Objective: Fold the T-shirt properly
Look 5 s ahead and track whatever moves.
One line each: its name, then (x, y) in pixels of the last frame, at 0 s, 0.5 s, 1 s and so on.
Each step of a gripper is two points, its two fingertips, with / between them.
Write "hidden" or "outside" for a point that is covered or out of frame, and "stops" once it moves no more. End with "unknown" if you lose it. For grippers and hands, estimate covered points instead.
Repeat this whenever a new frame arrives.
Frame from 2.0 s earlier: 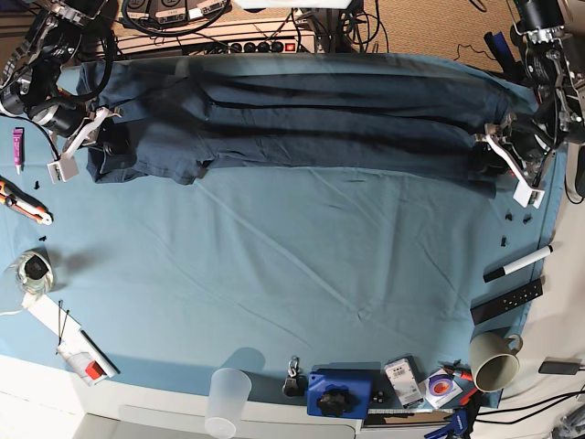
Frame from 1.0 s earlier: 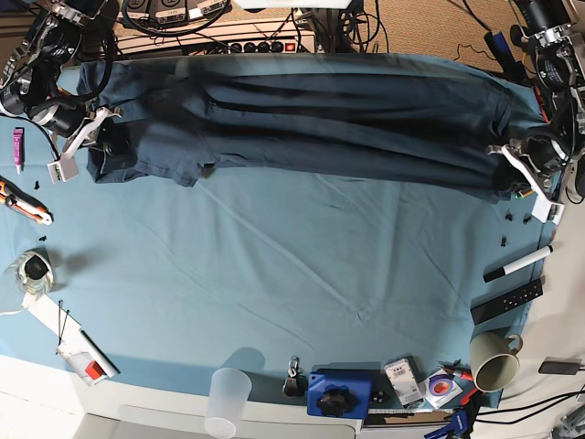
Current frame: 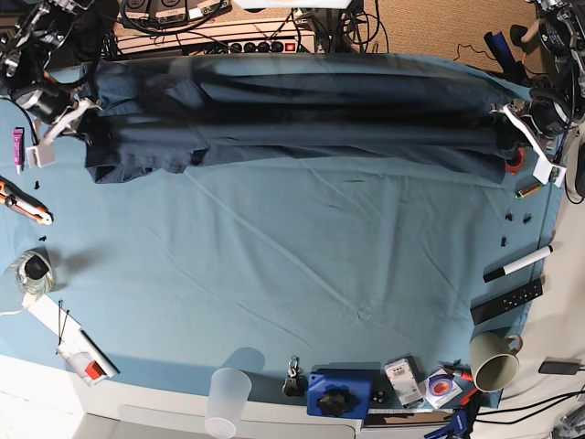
dark blue T-shirt: (292, 119) (290, 118) (289, 118) (289, 118) (289, 118) (287, 118) (277, 119) (247, 119) (232, 119) stops
robot's left gripper: (502, 150)/(501, 149) (500, 138)/(497, 137) (505, 152)/(484, 148) (494, 145)/(477, 148) (479, 139)/(477, 139) (478, 148)/(476, 147) (450, 164)/(448, 162) (376, 145)/(373, 143) (294, 141)/(291, 139) (263, 138)/(243, 120) (285, 155)/(278, 151)
robot's right gripper: (111, 135)/(110, 135) (111, 123)/(111, 123) (116, 122)/(106, 124) stops

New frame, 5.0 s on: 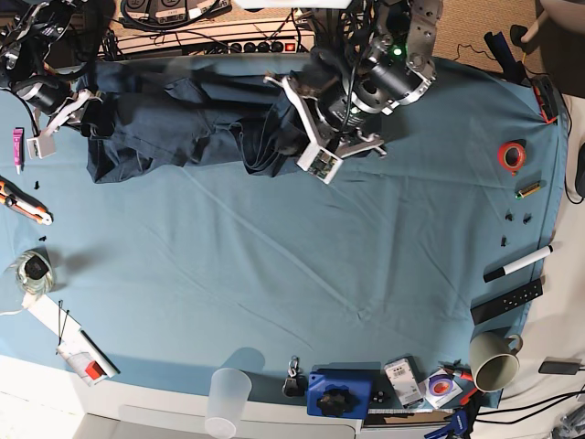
dark blue T-shirt: (229, 119) (229, 119) (229, 119) (229, 119) (229, 118) (229, 117) (229, 117) (229, 117) (227, 117) (219, 120) (207, 125)
robot's left gripper: (285, 155)/(278, 151) (282, 127)/(281, 126) (249, 114)/(248, 113) (286, 134)/(285, 134) (266, 106)/(265, 105) (259, 120)/(258, 119) (281, 120)/(280, 120) (281, 115)/(280, 114) (280, 114)/(279, 114) (279, 118)/(278, 117) (278, 120)/(277, 120)
robot's right gripper: (116, 123)/(105, 125) (116, 123)/(105, 125) (115, 125)/(105, 126) (115, 125)/(105, 126) (115, 125)/(104, 127) (113, 134)/(102, 135) (112, 135)/(101, 136) (116, 122)/(97, 124) (103, 140)/(86, 140) (106, 134)/(97, 129) (150, 137)/(142, 135)

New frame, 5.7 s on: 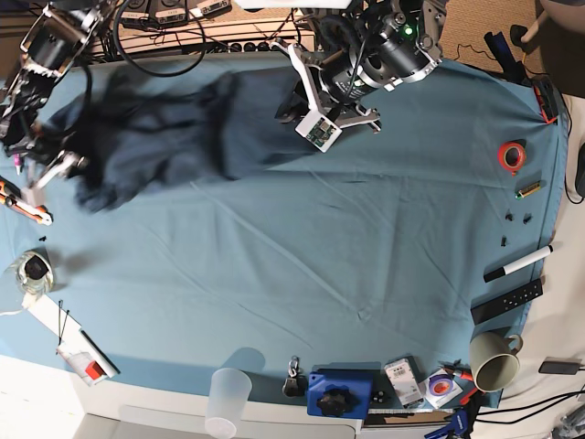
dark blue T-shirt: (190, 133) (178, 145) (183, 146) (212, 142) (230, 139) (235, 138) (233, 139) (233, 137) (234, 135) stops
robot's left gripper: (278, 120)/(277, 120) (323, 136)/(322, 135) (375, 136)/(374, 135) (391, 135)/(390, 135) (391, 138)/(390, 138) (390, 142)/(389, 142) (390, 132)/(388, 132) stops
robot's right gripper: (100, 174)/(97, 173) (80, 192)/(78, 191) (93, 194)/(91, 195) (180, 192)/(177, 193) (226, 172)/(223, 175) (262, 136)/(256, 143) (262, 124)/(257, 134) (185, 184)/(185, 185) (218, 138)/(218, 138) (248, 110)/(248, 110) (192, 126)/(192, 126)

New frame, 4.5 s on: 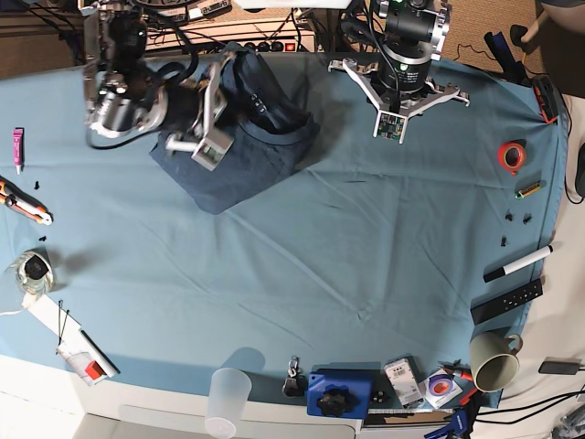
robot's left gripper: (388, 132)/(386, 131) (387, 134)/(385, 134) (386, 135)/(385, 135) (390, 137)/(389, 137) (452, 150)/(451, 150) (480, 123)/(479, 123) (479, 66)/(477, 66) (468, 8)/(467, 8) outside (436, 3)/(435, 3) (430, 16)/(429, 16)
robot's right gripper: (248, 110)/(248, 110) (192, 126)/(192, 126) (194, 137)/(194, 138) (217, 161)/(217, 161) (201, 165)/(200, 165) (154, 146)/(153, 146) (154, 62)/(153, 62) outside outside outside (201, 17)/(201, 17)

